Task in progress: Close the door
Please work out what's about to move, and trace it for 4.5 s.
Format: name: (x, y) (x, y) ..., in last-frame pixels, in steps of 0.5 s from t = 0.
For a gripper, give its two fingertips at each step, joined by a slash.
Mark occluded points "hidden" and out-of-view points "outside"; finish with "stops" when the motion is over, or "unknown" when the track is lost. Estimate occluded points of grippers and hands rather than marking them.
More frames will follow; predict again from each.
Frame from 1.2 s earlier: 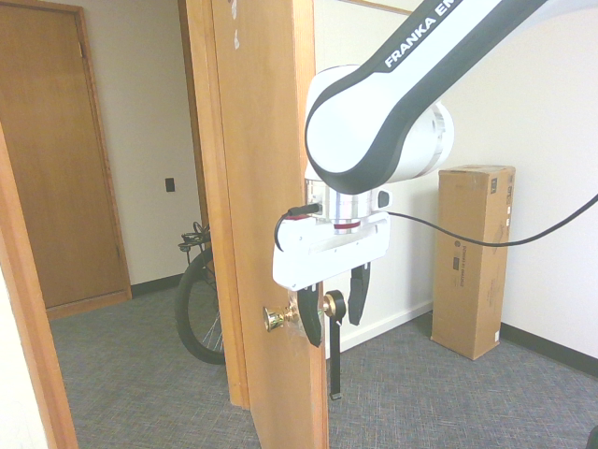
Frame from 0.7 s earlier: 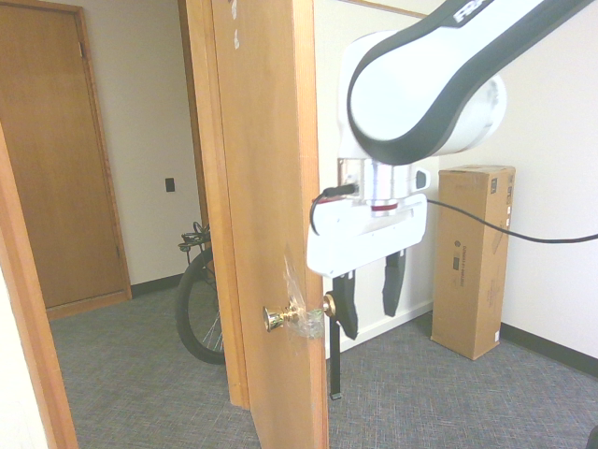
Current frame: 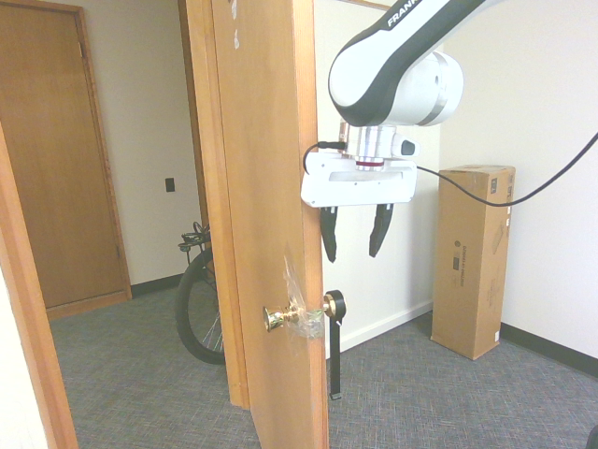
wooden door with brass knob: (271, 229) (268, 229) (253, 229) (210, 228) (166, 228) (141, 227) stops
robot gripper: (333, 261)/(373, 256) (340, 253)/(379, 251) (292, 242)/(330, 242) (206, 239)/(249, 239) (120, 236)/(168, 237) (75, 238)/(123, 239) (91, 247)/(133, 251) (107, 256)/(143, 262) (86, 242)/(101, 247) (72, 243)/(76, 245)

